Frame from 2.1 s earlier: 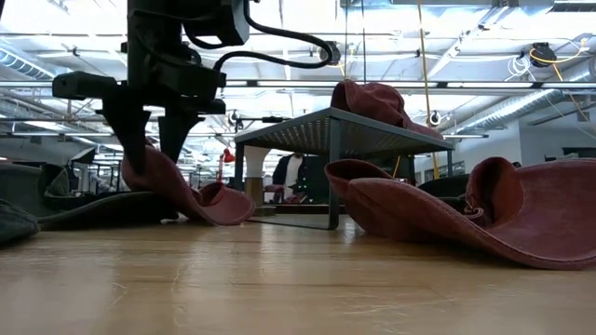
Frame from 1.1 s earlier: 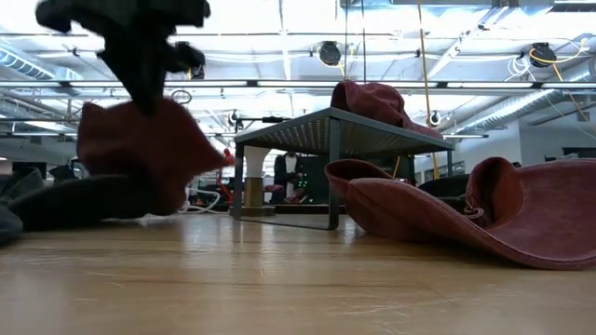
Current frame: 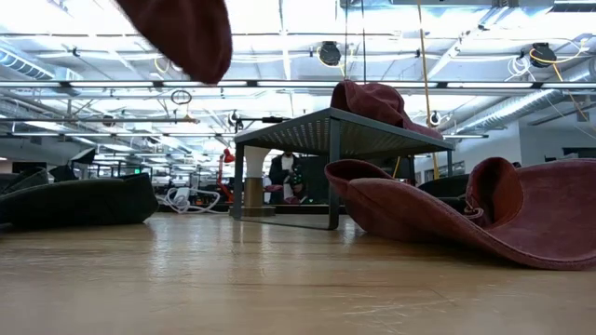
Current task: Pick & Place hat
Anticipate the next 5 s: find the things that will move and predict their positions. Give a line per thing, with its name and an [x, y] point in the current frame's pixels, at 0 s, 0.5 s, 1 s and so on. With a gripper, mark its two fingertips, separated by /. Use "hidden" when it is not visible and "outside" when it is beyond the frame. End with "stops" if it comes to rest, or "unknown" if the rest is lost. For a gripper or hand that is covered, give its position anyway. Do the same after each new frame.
maroon baseball cap: [171, 11] hidden hidden hidden hidden hidden hidden hidden hidden hidden [385, 0]

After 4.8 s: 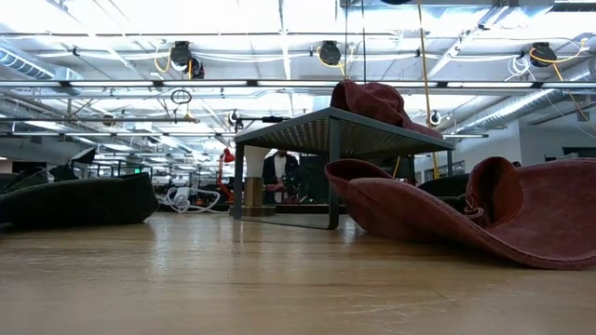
maroon baseball cap: [396, 0] [370, 0] [348, 0] [335, 0] [336, 0] hidden hidden hidden hidden hidden hidden

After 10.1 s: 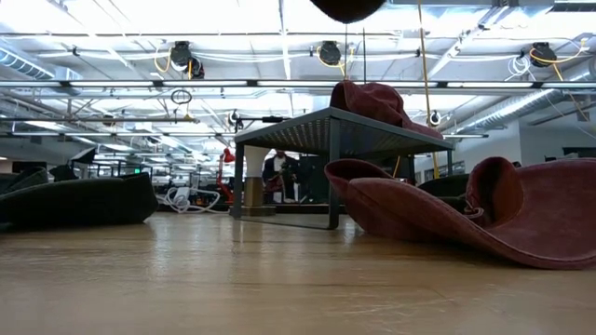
maroon baseball cap: [347, 0] [370, 25] [384, 56] [388, 74] [392, 82] [387, 83] [381, 90] [375, 100] [372, 103] stops
maroon baseball cap: [378, 110] [378, 110] [378, 110] [378, 110] [376, 111] [371, 111] [367, 112] stops
robot's left gripper: outside outside [382, 16]/[382, 16] [388, 32]/[388, 32] [390, 47]/[390, 47] [376, 53]/[376, 53] [360, 73]/[360, 74] [346, 94]/[345, 94] [345, 94]/[342, 99] [340, 59]/[339, 69] [305, 89]/[320, 84]

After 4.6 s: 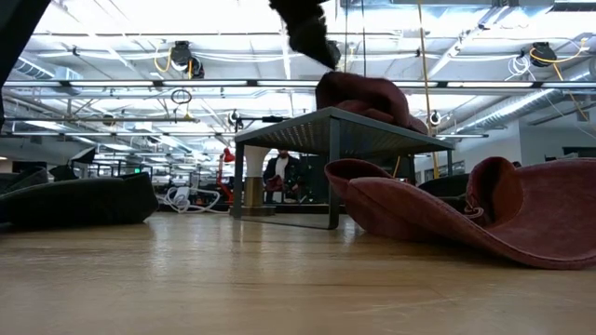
maroon baseball cap: [367, 100] [368, 101] [371, 102] [377, 102] [383, 103] stops
maroon baseball cap: [366, 115] [367, 115] [370, 116] [377, 116] [383, 117] stops
robot's left gripper: [331, 61]/[333, 69] [307, 96]/[322, 91] [328, 110]/[344, 104] [325, 118]/[338, 113] [300, 114]/[311, 105] [278, 76]/[287, 59] [234, 32]/[253, 3] outside [306, 90]/[371, 39] [309, 192]/[366, 149] [360, 213]/[411, 166]

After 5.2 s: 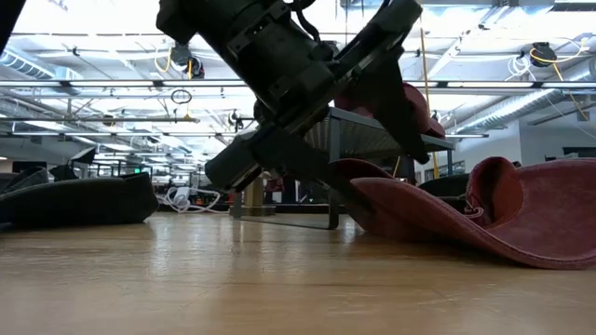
maroon baseball cap: [475, 210] [485, 213] [503, 157] [407, 40] [309, 0] [242, 0] hidden hidden hidden hidden hidden
robot's left gripper: [371, 205]/[420, 156] [397, 182]/[410, 168] [411, 124]/[413, 121] [298, 18]/[300, 16] outside outside outside outside outside outside outside

